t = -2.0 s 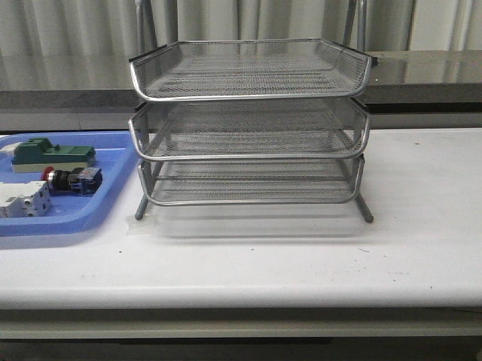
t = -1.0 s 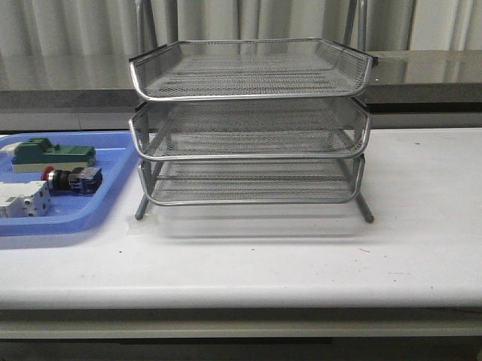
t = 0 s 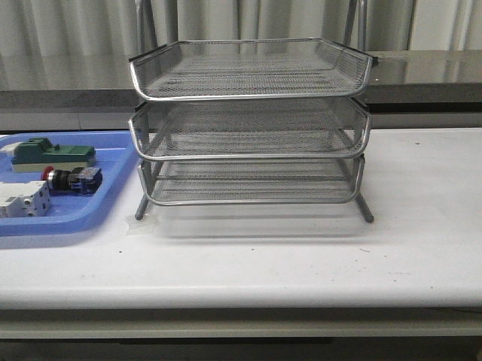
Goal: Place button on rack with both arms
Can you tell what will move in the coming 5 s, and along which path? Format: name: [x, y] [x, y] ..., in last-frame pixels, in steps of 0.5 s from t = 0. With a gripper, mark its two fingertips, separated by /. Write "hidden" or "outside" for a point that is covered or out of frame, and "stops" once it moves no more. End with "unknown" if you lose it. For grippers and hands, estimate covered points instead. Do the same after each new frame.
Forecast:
silver mesh tray: [250, 129] [250, 129] [250, 129] [249, 129] [247, 135] [251, 163] [251, 175] stops
robot's right gripper: outside [451, 35]/[473, 64] [383, 115]/[400, 137] [333, 127]/[349, 146] [342, 156]/[347, 162] [387, 205]/[394, 212] [396, 193]/[424, 220] [430, 137]/[472, 168] outside outside outside

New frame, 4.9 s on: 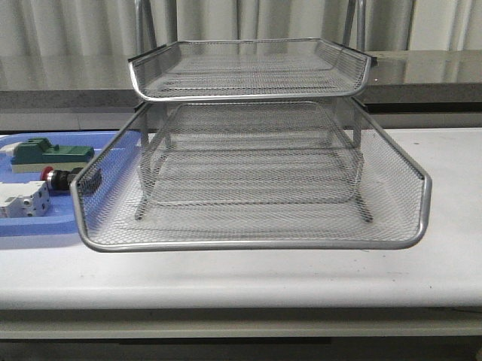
robot's left gripper: outside outside outside outside outside outside outside outside outside [41, 89]/[60, 110] [69, 133]/[80, 153]

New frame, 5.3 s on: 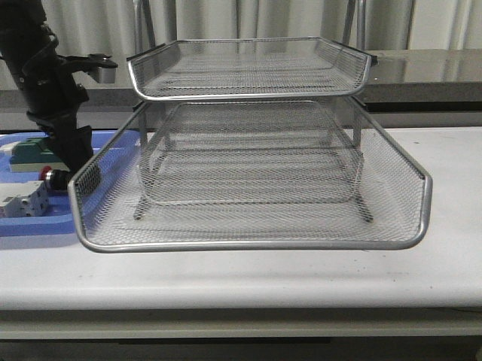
red-capped push button: [72, 180] [72, 180] [73, 169] [68, 109] [59, 42] [110, 38] [209, 103] [233, 170] [236, 180] stops
robot's left gripper: [76, 156]/[86, 176] [78, 174]/[88, 193] [81, 179]/[85, 188] [82, 111]/[88, 119] [56, 23]/[64, 31] [124, 13]/[129, 22] [259, 110]/[264, 124] [262, 155]/[268, 175] [254, 130]/[268, 154] outside outside

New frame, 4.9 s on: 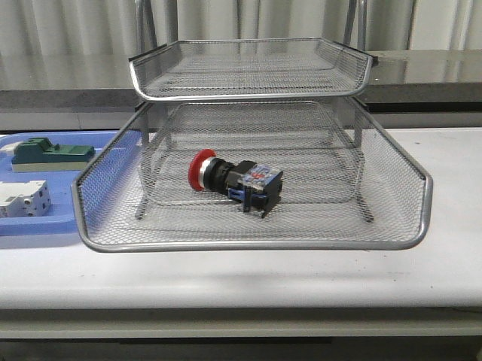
red-capped push button: [236, 180] [236, 180] [236, 180] [236, 180] [236, 180] [236, 180] [236, 180] [236, 180] [236, 180] [236, 166] [239, 138]
silver mesh tray: [251, 176] [251, 176] [251, 176] [251, 176] [251, 176] [251, 176] [251, 176] [251, 176] [251, 175] [251, 163] [251, 141]
robot's right gripper: outside outside outside outside outside outside outside [348, 219]/[348, 219] [285, 291]/[285, 291] [280, 265]/[280, 265] [288, 189]/[288, 189]

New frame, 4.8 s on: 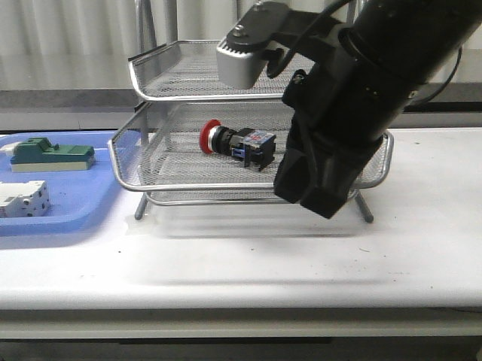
red-capped push button: [238, 144] [240, 129] stops
silver mesh tray: [251, 146] [251, 133] stops
robot's right gripper: [284, 192]/[284, 192] [286, 179]/[286, 179] [339, 99]/[339, 99] outside outside outside outside outside outside stops

